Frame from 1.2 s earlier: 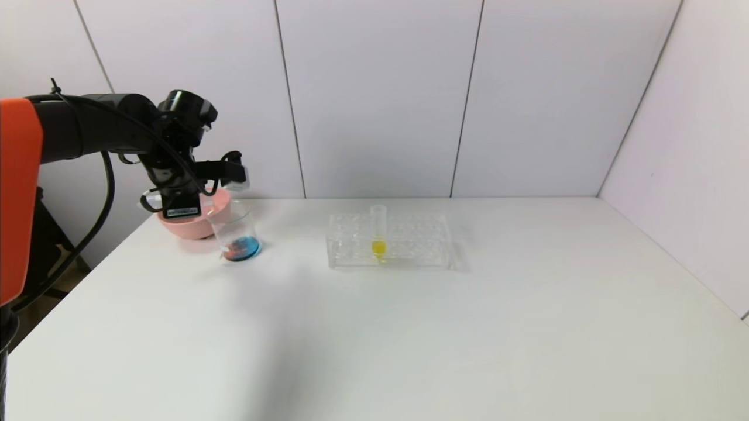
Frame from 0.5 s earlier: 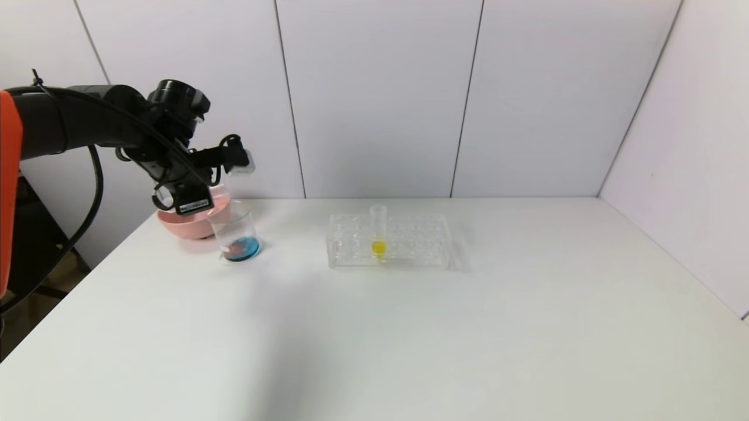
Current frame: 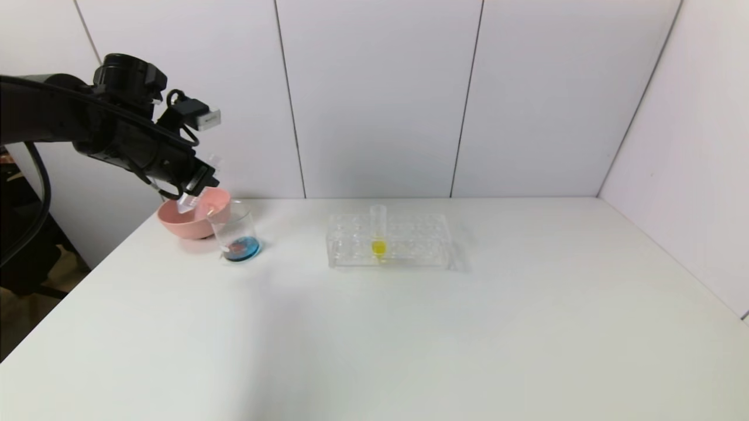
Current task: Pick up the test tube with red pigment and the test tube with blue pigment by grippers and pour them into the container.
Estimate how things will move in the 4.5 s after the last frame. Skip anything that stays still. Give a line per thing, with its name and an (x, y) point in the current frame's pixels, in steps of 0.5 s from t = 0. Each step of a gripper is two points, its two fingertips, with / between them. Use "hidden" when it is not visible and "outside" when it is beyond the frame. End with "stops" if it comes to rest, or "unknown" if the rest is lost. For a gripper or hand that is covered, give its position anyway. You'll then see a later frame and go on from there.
clear empty test tube: (199, 185) (180, 178) (145, 182) (166, 186) (179, 196) (184, 210) (187, 218) stops
robot's left gripper: (203, 175)/(213, 181) (178, 170)/(191, 171) (139, 169)/(155, 167) (155, 169)/(168, 166) (166, 176)/(184, 172) (151, 174)/(199, 164) (153, 145)/(210, 140) (47, 132)/(125, 134) outside outside

